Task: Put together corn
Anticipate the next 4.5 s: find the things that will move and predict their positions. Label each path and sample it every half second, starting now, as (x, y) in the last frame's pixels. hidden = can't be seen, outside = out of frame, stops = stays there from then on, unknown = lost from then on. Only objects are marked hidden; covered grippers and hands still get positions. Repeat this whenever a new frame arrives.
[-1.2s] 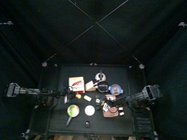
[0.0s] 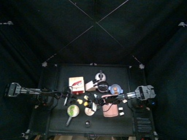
yellow toy corn half: (86, 104) (85, 104) (84, 103) (84, 103) (84, 103) (84, 103) (83, 102) stops
robot's right gripper: (87, 104) (87, 104) (86, 103) (86, 103) (85, 103) (85, 103) (85, 102) stops

